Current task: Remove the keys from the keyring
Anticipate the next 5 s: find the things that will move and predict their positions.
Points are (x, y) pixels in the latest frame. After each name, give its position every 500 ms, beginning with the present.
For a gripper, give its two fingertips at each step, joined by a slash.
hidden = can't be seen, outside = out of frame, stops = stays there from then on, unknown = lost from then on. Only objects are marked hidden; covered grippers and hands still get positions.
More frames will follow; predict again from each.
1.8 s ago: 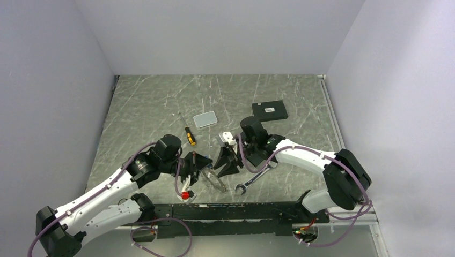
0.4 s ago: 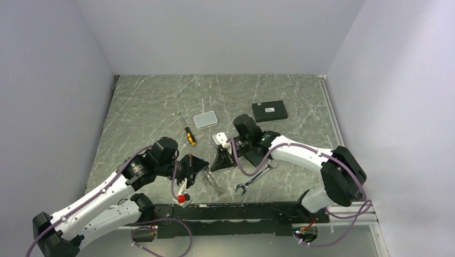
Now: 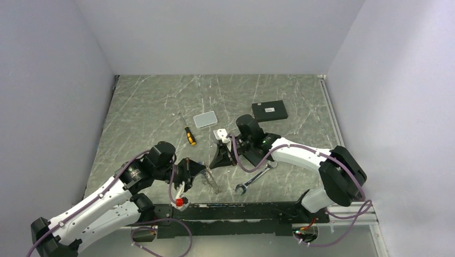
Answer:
large metal keyring with keys: (210, 180) (210, 178) (209, 174) (211, 173) (213, 172) stops
robot's right gripper: (210, 167)/(210, 167) (211, 165)/(211, 165) (211, 161)/(211, 161) (209, 155)/(209, 154) (212, 156)/(211, 152) (216, 158)/(214, 149) (216, 161)/(212, 152) (214, 166)/(212, 162) (213, 164)/(213, 164) (214, 160)/(214, 160) (214, 159)/(214, 159)

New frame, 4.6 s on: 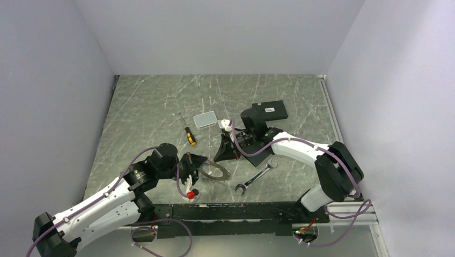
large metal keyring with keys: (215, 171) (214, 170) (214, 169) (214, 167) (217, 166) (217, 165) (216, 165) (214, 166) (210, 165) (202, 163) (197, 165)
robot's left gripper: (206, 159)/(206, 159) (206, 160)/(206, 160) (207, 159)/(207, 159) (210, 161)/(210, 161) (209, 155)/(209, 155) (208, 154)/(208, 154) (209, 153)/(209, 153) (212, 157)/(212, 157) (204, 166)/(204, 166) (195, 171)/(195, 171) (194, 173)/(194, 173)
robot's right gripper: (214, 160)/(214, 160) (214, 158)/(214, 158) (214, 156)/(214, 156) (213, 156)/(214, 156) (214, 153)/(214, 153) (213, 153)/(214, 153) (214, 153)/(214, 152) (218, 155)/(218, 155) (210, 170)/(210, 170) (203, 171)/(203, 170) (202, 170)/(201, 170)

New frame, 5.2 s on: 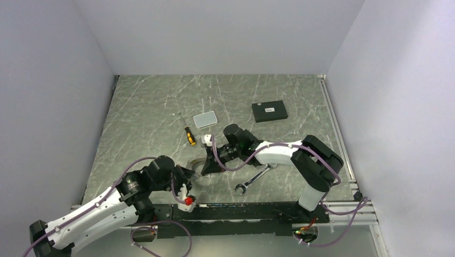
large metal keyring with keys: (200, 168) (201, 170) (201, 173) (201, 178) (201, 181) (200, 183) (199, 184) stops
robot's left gripper: (194, 173)/(194, 173) (195, 173)/(195, 173) (194, 177)/(194, 177) (192, 179)/(192, 179) (191, 182)/(191, 182) (188, 185)/(188, 185) (187, 187)/(187, 187) stops
robot's right gripper: (202, 173)/(202, 172) (205, 174)/(204, 170) (199, 177)/(195, 171) (199, 187)/(195, 182) (197, 184)/(191, 178) (194, 186)/(189, 182) (193, 190)/(189, 186) (192, 189)/(188, 186) (194, 189)/(191, 185) (191, 188)/(187, 184) (189, 190)/(185, 186)

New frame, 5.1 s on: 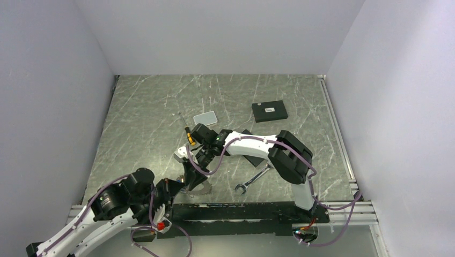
large metal keyring with keys: (196, 185) (197, 184) (197, 183) (198, 178) (198, 172) (194, 170) (197, 164) stops
robot's left gripper: (184, 185)/(184, 185) (184, 185)/(184, 185) (184, 184)/(184, 184) (183, 179)/(183, 179) (189, 163)/(189, 163) (188, 158)/(188, 158) (187, 158)/(187, 158) (188, 159)/(188, 159) (192, 159)/(192, 159) stops
robot's right gripper: (189, 190)/(185, 186) (188, 192)/(185, 188) (186, 190)/(186, 190) (191, 180)/(191, 180) (194, 163)/(194, 163) (194, 158)/(194, 158) (195, 156)/(195, 156) stops

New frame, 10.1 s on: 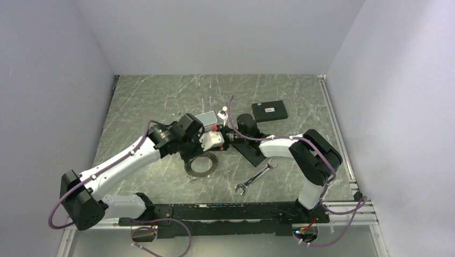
robot's left gripper: (195, 156)/(195, 156) (196, 154)/(196, 154) (193, 152)/(193, 152) (192, 153)/(192, 153) (196, 154)/(196, 154) (193, 147)/(193, 147) (190, 146)/(190, 146) (188, 148)/(188, 148) (191, 152)/(191, 152) (195, 152)/(195, 152) (199, 149)/(199, 149)
robot's right gripper: (203, 148)/(203, 148) (202, 147)/(202, 147) (200, 146)/(200, 146) (200, 147)/(200, 147) (200, 148)/(200, 148) (199, 149)/(199, 149) (197, 151)/(197, 151) (197, 154)/(197, 154) (202, 152)/(203, 150) (210, 148)/(211, 143) (210, 151)/(210, 145)

